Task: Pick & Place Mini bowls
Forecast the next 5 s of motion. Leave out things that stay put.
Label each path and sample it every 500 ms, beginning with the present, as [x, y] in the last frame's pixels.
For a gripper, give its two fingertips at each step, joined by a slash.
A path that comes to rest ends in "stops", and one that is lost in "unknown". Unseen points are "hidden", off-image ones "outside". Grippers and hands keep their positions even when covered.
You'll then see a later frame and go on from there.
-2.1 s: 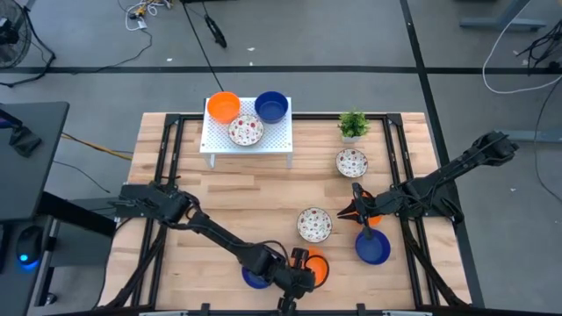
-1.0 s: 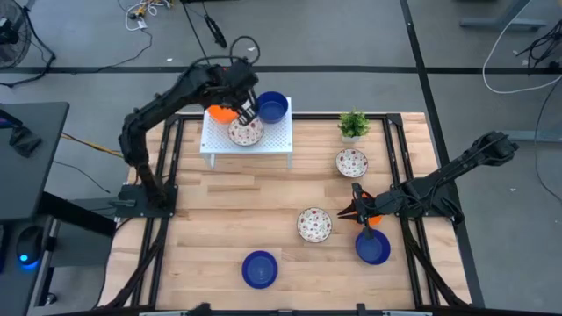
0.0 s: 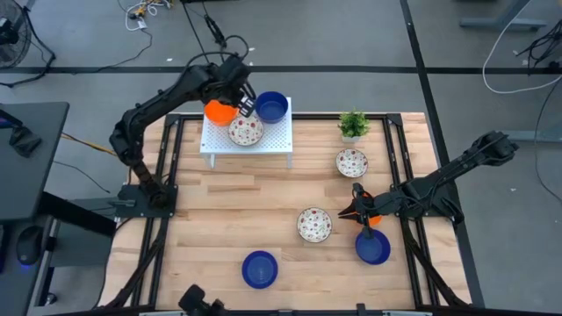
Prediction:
robot's left gripper: [239, 98]/[239, 98] [235, 103]/[235, 103] [232, 107]/[232, 107] [233, 110]/[234, 111] [237, 112]/[238, 112] [235, 110]/[240, 113] [237, 106]/[240, 108] [243, 108]/[243, 109] [237, 123]/[237, 123] [262, 199]/[262, 199] [313, 241]/[313, 242]

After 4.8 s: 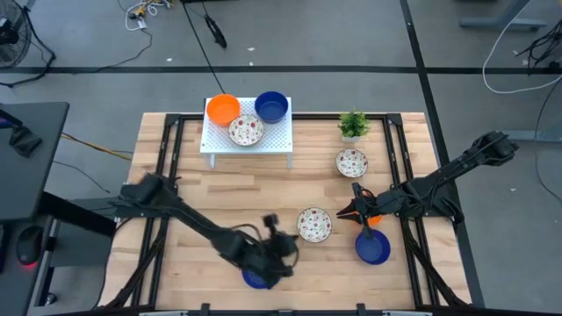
white floral bowl: [314, 225] [314, 225] [314, 226] [313, 225] [309, 223] [294, 205] [263, 153] [244, 117] [246, 123] stops
robot's left gripper: [298, 234]/[298, 234] [318, 237]/[317, 246] [312, 239]/[310, 250] [311, 240]/[311, 241] [311, 242]/[311, 243] [301, 229]/[301, 230] [270, 165]/[270, 166] [254, 130]/[254, 130] [255, 137]/[256, 137] stops

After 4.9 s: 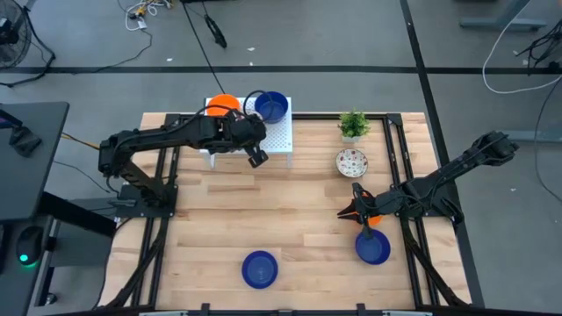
robot's left gripper: [257, 135]/[258, 135] [258, 136]/[258, 136] [258, 137]/[259, 138] [257, 138]/[259, 142] [259, 129]/[266, 139] [257, 139]/[258, 140] [236, 124]/[237, 125] [234, 122]/[234, 122] [236, 123]/[236, 123] [250, 144]/[250, 144] [274, 197]/[274, 197]
robot's right gripper: [338, 218]/[337, 215] [338, 218]/[337, 215] [338, 218]/[338, 215] [338, 218]/[338, 215] [338, 218]/[338, 215] [338, 218]/[338, 215] [338, 218]/[338, 215] [338, 218]/[338, 215] [338, 218]/[338, 215] [338, 210]/[337, 207] [346, 198]/[346, 195]

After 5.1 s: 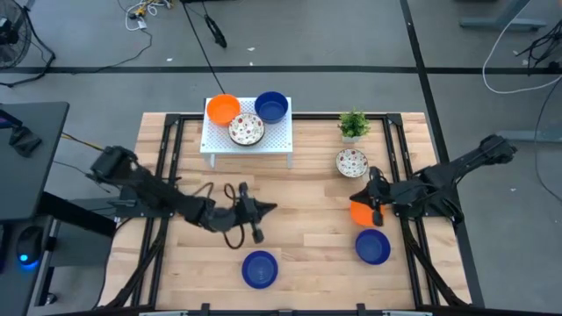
orange bowl: [367, 211] [366, 211] [364, 208] [335, 216] [321, 224] [318, 226] [315, 222] [306, 224] [290, 190] [240, 110] [225, 107]
robot's left gripper: [277, 204]/[277, 205] [291, 222]/[291, 223] [294, 224]/[294, 224] [311, 224]/[311, 232] [311, 227]/[306, 242] [309, 227]/[305, 235] [304, 239]/[304, 239] [301, 237]/[301, 237] [289, 210]/[289, 210] [251, 128]/[251, 128] [231, 103]/[231, 103]
robot's right gripper: [349, 200]/[349, 198] [360, 223]/[360, 220] [354, 224]/[355, 216] [338, 231]/[338, 230] [332, 239]/[331, 239] [330, 241]/[329, 240] [327, 240]/[325, 238] [335, 242]/[328, 231] [350, 261]/[343, 253] [346, 257]/[342, 250] [346, 256]/[342, 250]

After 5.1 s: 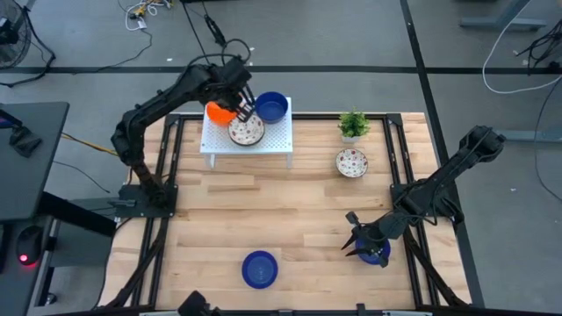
blue bowl: [260, 269] [260, 269] [260, 269] [260, 269] [260, 269] [260, 269] [260, 269] [260, 269] [267, 262] [295, 241] [306, 232]
robot's left gripper: [236, 104]/[237, 104] [233, 109]/[233, 110] [235, 113]/[236, 114] [235, 104]/[242, 110] [240, 117]/[243, 121] [282, 207]/[282, 209] [270, 275]/[270, 277] [260, 289]/[261, 302] [266, 280]/[266, 284] [300, 257]/[300, 257] [310, 244]/[310, 244]
robot's right gripper: [346, 256]/[342, 250] [346, 256]/[342, 250] [346, 256]/[342, 250] [346, 256]/[342, 250] [346, 254]/[342, 248] [343, 254]/[339, 248] [339, 248]/[335, 242] [333, 239]/[330, 233] [330, 234]/[327, 227] [335, 243]/[331, 236] [331, 243]/[323, 233]

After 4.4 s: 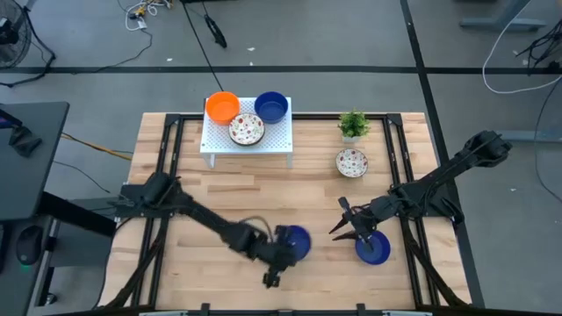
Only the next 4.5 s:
blue bowl: [293, 243] [304, 234] [315, 224] [321, 205] [310, 148] [283, 100] [278, 102] [273, 104] stops
robot's left gripper: [292, 261]/[292, 261] [310, 244]/[310, 245] [314, 239]/[313, 240] [306, 205]/[303, 218] [293, 214]/[291, 223] [281, 204]/[282, 209] [281, 208]/[281, 213] stops
robot's right gripper: [333, 239]/[329, 233] [335, 245]/[326, 234] [326, 240]/[324, 237] [328, 230]/[328, 230] [308, 161]/[308, 161] [279, 114]/[279, 114] [273, 112]/[273, 112] [274, 115]/[274, 113] [275, 118]/[273, 110] [304, 129]/[304, 120]

